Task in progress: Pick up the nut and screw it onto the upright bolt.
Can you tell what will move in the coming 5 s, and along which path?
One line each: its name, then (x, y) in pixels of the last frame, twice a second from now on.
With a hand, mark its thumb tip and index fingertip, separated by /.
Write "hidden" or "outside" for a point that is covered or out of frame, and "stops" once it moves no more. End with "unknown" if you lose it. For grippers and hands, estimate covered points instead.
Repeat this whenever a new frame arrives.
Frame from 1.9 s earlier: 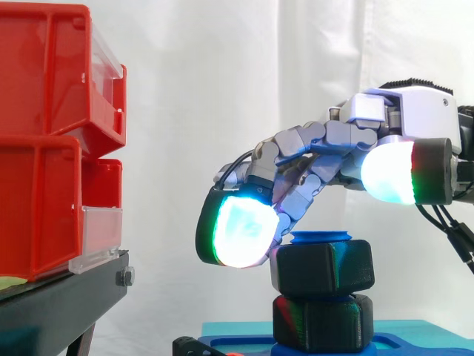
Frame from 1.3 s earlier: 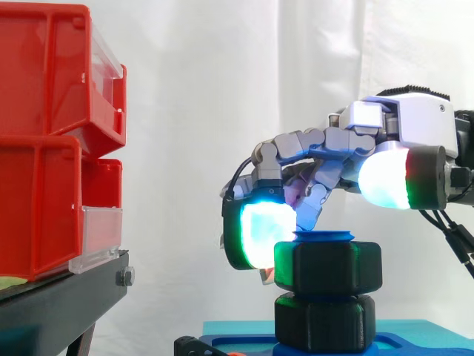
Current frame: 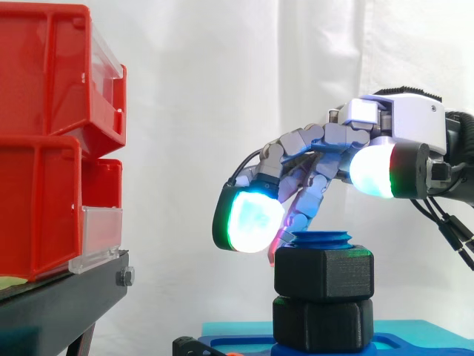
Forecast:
robot hand with glowing fingertips: (353, 171)/(246, 249) (361, 169)/(241, 263) (364, 176)/(256, 272) (363, 193)/(287, 278) (361, 187)/(268, 269) (359, 180)/(249, 260) (361, 179)/(241, 261) (366, 187)/(256, 274) (364, 197)/(303, 280) (360, 203)/(307, 288) (362, 202)/(280, 287)

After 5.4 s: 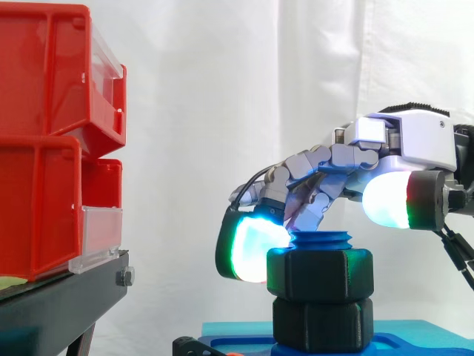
black hex nut: (320, 276) (333, 271) (323, 273) stops
robot hand with glowing fingertips: (365, 200)/(253, 280) (371, 211)/(280, 291) (367, 209)/(302, 294) (366, 220)/(290, 300) (375, 174)/(273, 244) (415, 126)/(300, 192) (459, 110)/(355, 172) (473, 80)/(390, 151) (473, 35)/(390, 139) (473, 8)/(377, 123) (473, 1)/(363, 112)

